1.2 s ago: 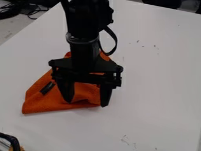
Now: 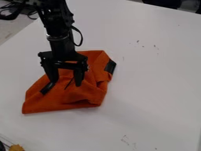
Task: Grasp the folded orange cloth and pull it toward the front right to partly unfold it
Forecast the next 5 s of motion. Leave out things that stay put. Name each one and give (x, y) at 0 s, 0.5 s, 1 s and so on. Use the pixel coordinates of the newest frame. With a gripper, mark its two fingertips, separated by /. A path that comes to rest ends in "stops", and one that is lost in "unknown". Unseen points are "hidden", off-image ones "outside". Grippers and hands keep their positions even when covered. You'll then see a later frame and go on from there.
orange cloth: (73, 83) (73, 83) (73, 83) (73, 82) (76, 80) (86, 82) (93, 86) (98, 91) (101, 94) (103, 97) (103, 98)
black robot gripper: (55, 83)/(78, 86) (60, 89)/(83, 92) (66, 90)/(82, 92) (71, 86)/(81, 88) (82, 81)/(88, 83) (106, 83)/(113, 86) (111, 93)/(125, 99) (112, 103)/(133, 114) (107, 101)/(137, 115) (107, 90)/(144, 99) (93, 71)/(123, 78)

